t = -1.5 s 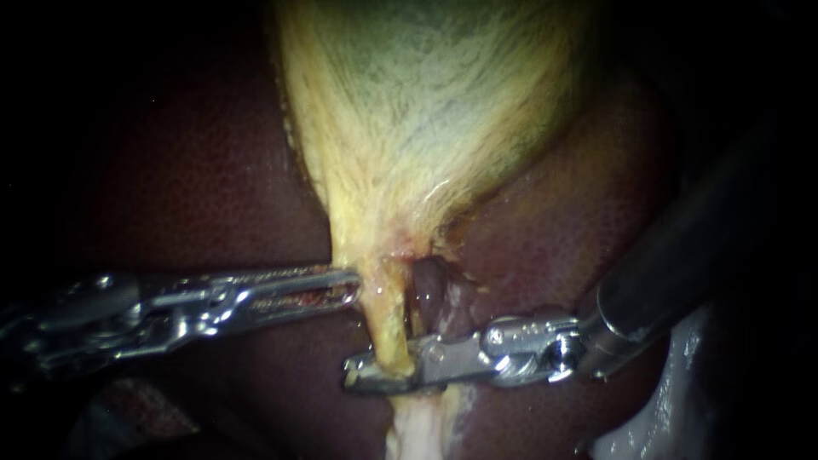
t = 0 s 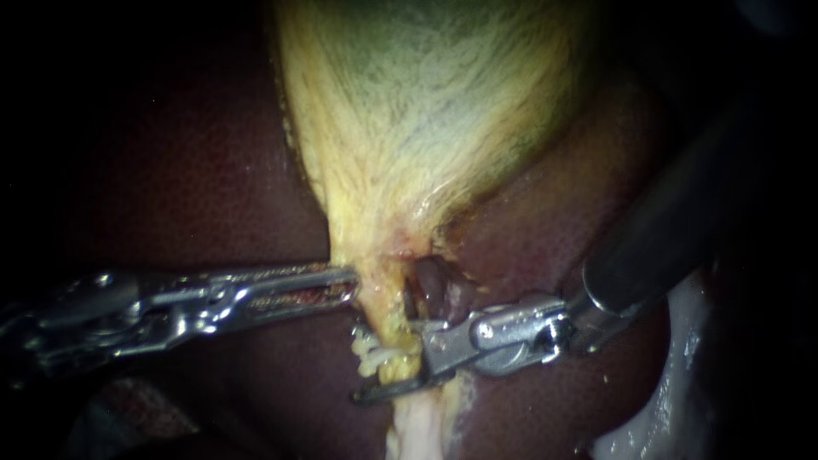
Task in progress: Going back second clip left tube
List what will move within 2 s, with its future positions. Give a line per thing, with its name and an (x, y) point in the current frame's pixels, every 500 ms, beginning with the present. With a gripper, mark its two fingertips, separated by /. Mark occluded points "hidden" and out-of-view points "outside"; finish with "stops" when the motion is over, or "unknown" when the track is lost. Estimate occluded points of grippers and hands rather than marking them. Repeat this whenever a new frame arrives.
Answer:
left gripper: (357, 272)/(357, 294) (354, 271)/(354, 293) (352, 270)/(352, 292) (355, 268)/(355, 290) (374, 262)/(374, 281)
right gripper: (357, 331)/(354, 397) (386, 319)/(388, 389) (415, 308)/(422, 381) (471, 280)/(474, 357) (490, 268)/(494, 347)

